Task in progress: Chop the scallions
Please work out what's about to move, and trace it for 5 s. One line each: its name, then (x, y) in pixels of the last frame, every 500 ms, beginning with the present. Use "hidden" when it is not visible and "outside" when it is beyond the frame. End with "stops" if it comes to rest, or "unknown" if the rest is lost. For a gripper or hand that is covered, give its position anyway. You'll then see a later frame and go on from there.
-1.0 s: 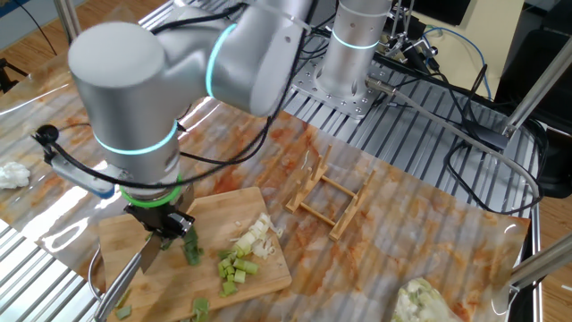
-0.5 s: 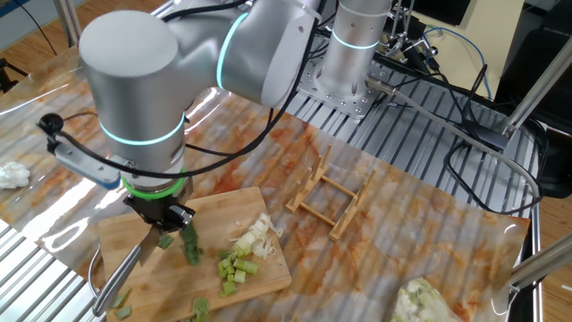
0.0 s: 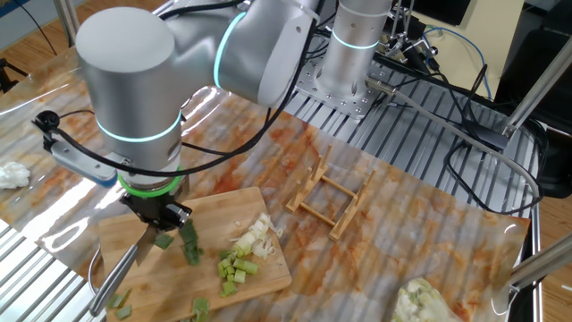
steel cleaver knife: (149, 233) (149, 234) (149, 236) (147, 236) (143, 233) (143, 236) (144, 235) (143, 233) (142, 230) (144, 222) (146, 220)

